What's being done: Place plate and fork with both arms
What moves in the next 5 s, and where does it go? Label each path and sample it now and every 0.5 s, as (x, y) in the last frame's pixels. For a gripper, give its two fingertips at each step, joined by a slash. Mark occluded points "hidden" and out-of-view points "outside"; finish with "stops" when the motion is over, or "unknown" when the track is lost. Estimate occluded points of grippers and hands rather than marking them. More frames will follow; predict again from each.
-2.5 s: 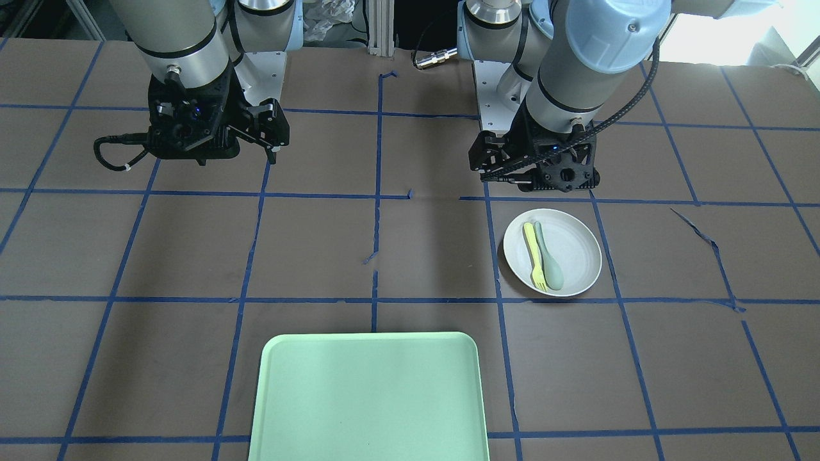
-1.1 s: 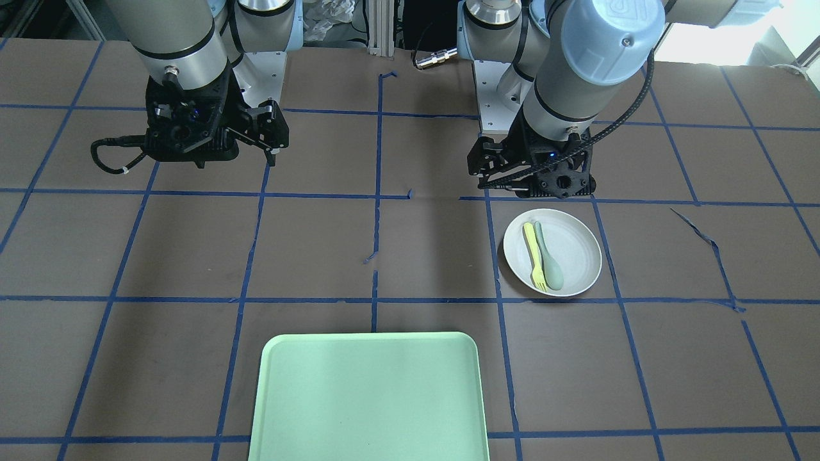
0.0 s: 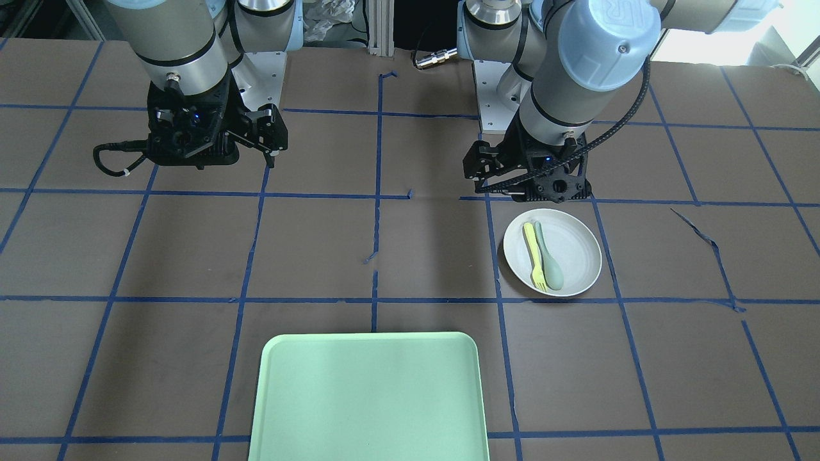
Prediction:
white round plate: (552, 252) (552, 252) (552, 252) (552, 252) (552, 252) (552, 252) (554, 255) (557, 260) (560, 264) (529, 292) (469, 338)
yellow plastic fork: (534, 256) (534, 256) (534, 256) (534, 256) (534, 256) (534, 256) (536, 259) (539, 264) (542, 269) (510, 297) (450, 345)
pale green spoon: (548, 259) (548, 259) (548, 259) (548, 259) (548, 259) (548, 259) (550, 261) (553, 266) (556, 271) (525, 298) (466, 343)
robot's left gripper: (534, 181)/(479, 185) (534, 181)/(479, 185) (534, 182)/(479, 185) (574, 206)/(523, 214) (632, 239)/(590, 246) (619, 245)/(586, 246) (599, 244)/(575, 242) (597, 246)/(594, 246) (607, 255)/(604, 255) (603, 268)/(601, 268) (549, 307)/(547, 307)
robot's right gripper: (268, 163)/(204, 165) (269, 163)/(204, 165) (267, 165)/(203, 167) (269, 171)/(205, 173) (270, 177)/(207, 179) stops

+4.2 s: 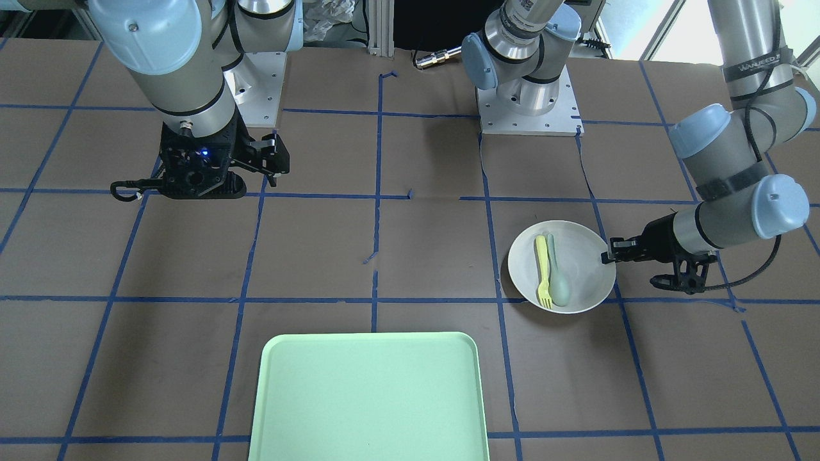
white round plate: (561, 266) (501, 313) (442, 359) (392, 396) (371, 405) (365, 403) stops
yellow plastic fork: (543, 271) (483, 319) (423, 366) (373, 404) (352, 415) stops
pale green spoon: (557, 273) (498, 318) (439, 364) (389, 401) (369, 411) stops
robot's left gripper: (605, 259)/(603, 259) (589, 282)/(587, 282) (505, 331)/(503, 331) (442, 381)/(439, 382) (423, 389)/(421, 389) (419, 387)/(416, 387) (483, 381)/(443, 383) (605, 337)/(551, 335) (641, 306)/(586, 302) (633, 293)/(579, 289) (634, 293)/(581, 289)
robot's right gripper: (270, 181)/(209, 183) (270, 182)/(209, 184) (270, 183)/(210, 185) (270, 184)/(210, 186) (270, 186)/(209, 188) (269, 191)/(208, 193) (267, 234)/(204, 235) (283, 333)/(230, 335) (324, 386)/(292, 388) (348, 400)/(320, 403) (354, 403)/(327, 405)

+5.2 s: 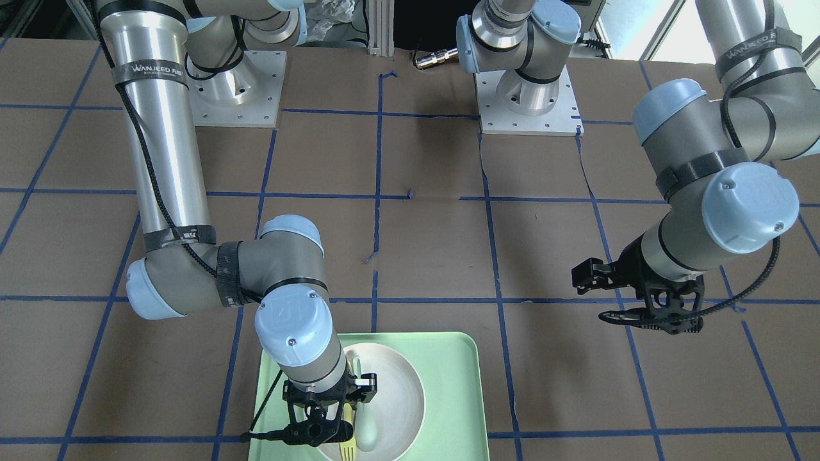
yellow plastic fork: (347, 412) (342, 414) (337, 416) (326, 417) (300, 413) (286, 411) (292, 410) (299, 410) stops
robot's left gripper: (634, 292)/(581, 289) (635, 292)/(582, 289) (636, 292)/(583, 289) (638, 292)/(584, 289) (639, 291)/(585, 288) (638, 290)/(584, 287) (637, 290)/(583, 286) (634, 276)/(578, 273) (574, 231)/(517, 235) (540, 204)/(481, 207) (572, 205)/(512, 209)
robot's right gripper: (355, 403)/(328, 405) (355, 402)/(328, 405) (348, 403)/(336, 404) (343, 402)/(338, 403) (302, 409)/(297, 410) (296, 399)/(291, 400) (295, 391)/(260, 396) (283, 331)/(224, 337) (267, 241)/(204, 245) (260, 204)/(196, 207) (255, 177)/(189, 179)

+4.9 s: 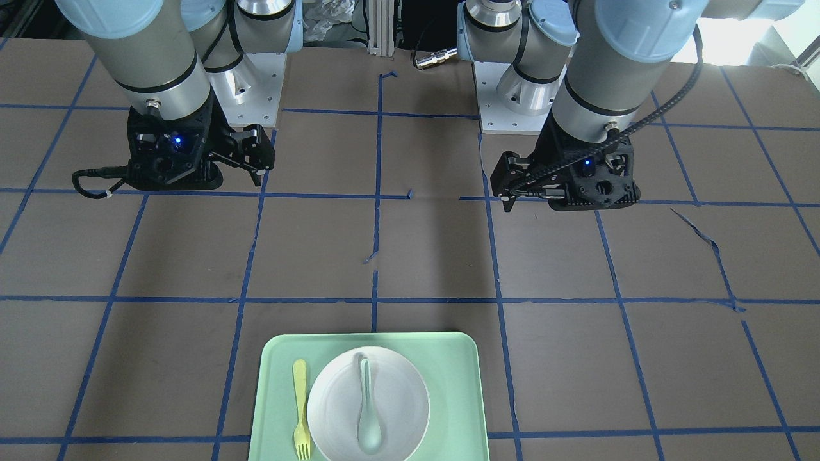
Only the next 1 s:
robot's right gripper: (255, 181)/(189, 184) (255, 162)/(189, 164) (257, 160)/(190, 162)

